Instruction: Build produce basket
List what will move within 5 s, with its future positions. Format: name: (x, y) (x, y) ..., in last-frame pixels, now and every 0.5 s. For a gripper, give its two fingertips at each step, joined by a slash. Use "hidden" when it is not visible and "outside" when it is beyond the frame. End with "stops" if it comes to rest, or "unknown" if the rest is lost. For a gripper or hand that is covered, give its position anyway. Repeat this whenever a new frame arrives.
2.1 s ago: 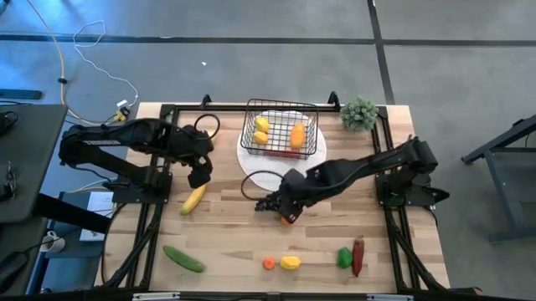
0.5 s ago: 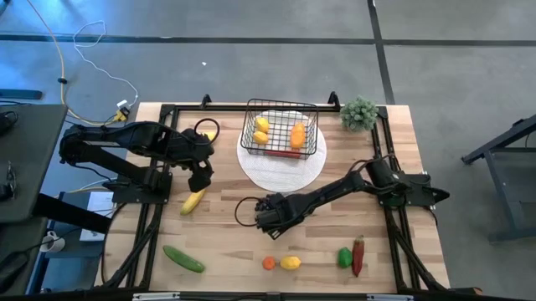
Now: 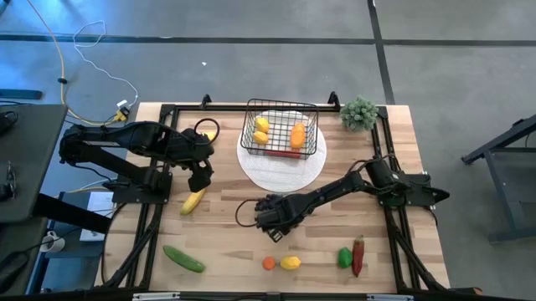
small red-orange peach: hidden hidden hidden hidden (256, 130) hidden hidden hidden (254, 145) stops
robot's left gripper: (209, 158)/(213, 171) (209, 156)/(214, 170) (209, 152)/(214, 165) (209, 149)/(214, 162) (206, 134)/(213, 148) (199, 120)/(207, 132) (196, 118)/(206, 130) (193, 116)/(202, 128) (197, 119)/(204, 131) (199, 126)/(204, 138) (200, 130)/(205, 142)
robot's right gripper: (285, 228)/(291, 223) (273, 221)/(278, 216) (253, 178)/(257, 173) (250, 143)/(254, 138) (254, 136)/(258, 132) (254, 142)/(259, 137) (253, 141)/(260, 134) (257, 124)/(264, 120) (261, 116)/(267, 111) (265, 116)/(273, 111) (267, 116)/(274, 111)

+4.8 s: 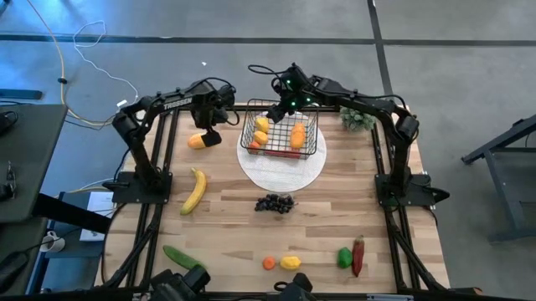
large yellow-orange mango: (202, 140) (202, 141) (201, 142) (201, 144) (200, 144) (199, 138) (208, 132) (220, 127) (228, 129) (236, 126) (240, 117)
robot's left gripper: (200, 129)/(205, 141) (200, 132)/(205, 144) (199, 137)/(204, 148) (200, 140)/(203, 148) (197, 141)/(201, 149) (197, 133)/(202, 141) (205, 124)/(211, 131) (219, 121)/(225, 128) (229, 125)/(233, 133) (239, 123)/(242, 130) (242, 115)/(245, 122)
robot's right gripper: (267, 116)/(274, 111) (267, 116)/(274, 111) (267, 117)/(275, 112) (268, 118)/(276, 113) (267, 123)/(273, 116) (267, 124)/(273, 117) (262, 136)/(268, 128) (252, 154)/(257, 145) (246, 155)/(252, 146) (239, 138)/(246, 129) (238, 131)/(245, 121)

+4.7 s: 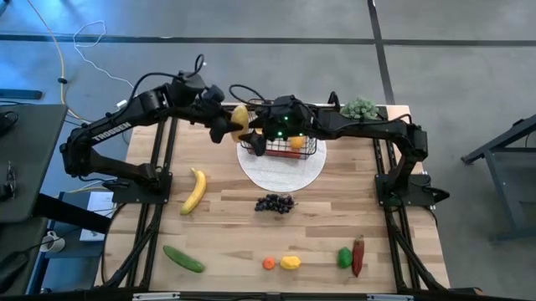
large yellow-orange mango: (240, 123) (240, 114) (240, 105) (240, 103) (241, 103) (260, 101) (279, 103) (285, 118) (284, 127) (284, 129) (283, 131)
robot's left gripper: (239, 120)/(243, 128) (243, 111)/(247, 118) (243, 105)/(247, 112) (244, 104)/(247, 111) (242, 99)/(248, 109) (237, 87)/(246, 98) (228, 76)/(239, 87) (228, 74)/(238, 88) (228, 75)/(238, 90) (228, 76)/(237, 91) (224, 81)/(234, 96)
robot's right gripper: (239, 138)/(245, 128) (238, 125)/(244, 116) (237, 122)/(242, 113) (236, 118)/(240, 112) (238, 118)/(242, 112) (251, 109)/(257, 105) (278, 114)/(286, 111) (283, 128)/(292, 128) (283, 136)/(292, 135) (280, 136)/(295, 135) (278, 136)/(292, 132)

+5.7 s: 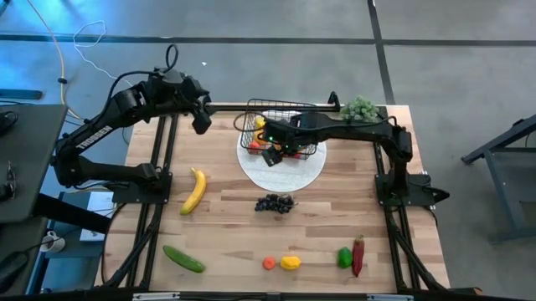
robot's left gripper: (210, 94)/(218, 109) (220, 119)/(225, 134) (226, 147)/(229, 162) (233, 176)/(234, 193) (245, 203)/(245, 222) (244, 216)/(243, 236) (226, 229)/(224, 250) (218, 232)/(215, 252) (221, 227)/(219, 247) (222, 225)/(221, 245) (227, 218)/(226, 237)
robot's right gripper: (274, 157)/(288, 149) (284, 153)/(298, 143) (302, 150)/(315, 137) (313, 170)/(327, 156) (315, 189)/(329, 176) (301, 208)/(313, 195) (299, 230)/(307, 214) (293, 267)/(293, 246) (286, 275)/(286, 255) (291, 274)/(291, 255) (290, 264)/(290, 256)

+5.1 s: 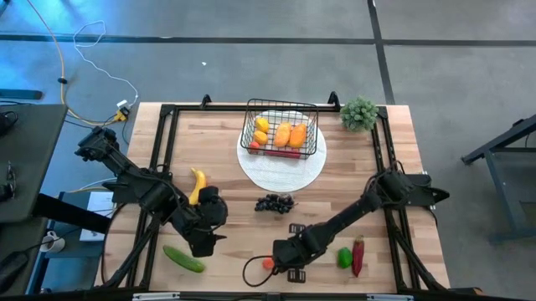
yellow lemon: hidden hidden hidden hidden (267, 122) (267, 133) (269, 137) stops
robot's left gripper: (228, 217)/(226, 236) (231, 209)/(231, 229) (234, 190)/(236, 209) (237, 171)/(241, 189) (238, 142)/(243, 159) (242, 136)/(247, 153) (245, 143)/(248, 161) (246, 161)/(249, 179) (249, 189)/(251, 208) (257, 213)/(257, 234) (260, 247)/(251, 266)
robot's right gripper: (290, 260)/(290, 254) (279, 236)/(279, 229) (272, 185)/(273, 179) (266, 135)/(269, 130) (267, 123)/(272, 120) (265, 130)/(273, 127) (265, 133)/(274, 129) (276, 124)/(286, 119) (288, 120)/(298, 115) (286, 140)/(296, 134) (284, 142)/(295, 138)

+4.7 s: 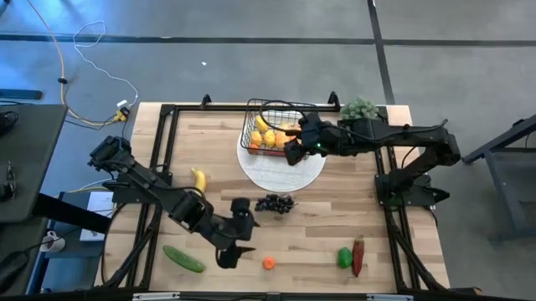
small orange tangerine: (269, 263) (269, 263) (269, 263) (269, 263) (269, 263) hidden hidden (281, 197) (273, 170) (262, 131) (257, 136)
robot's left gripper: (260, 227)/(256, 248) (262, 259)/(250, 277) (268, 268)/(256, 284) (274, 261)/(263, 276) (273, 258)/(263, 273) (272, 261)/(266, 270) (272, 250)/(269, 257) (281, 214)/(280, 221) (275, 156)/(275, 163) (259, 127)/(260, 133) (255, 130)/(255, 136)
robot's right gripper: (285, 143)/(296, 137) (284, 143)/(295, 139) (283, 150)/(294, 146) (283, 155)/(294, 150) (284, 155)/(294, 150) (284, 155)/(294, 150) (288, 152)/(298, 147) (305, 139)/(315, 132) (311, 138)/(321, 131) (311, 138)/(321, 133) (314, 160)/(326, 155)

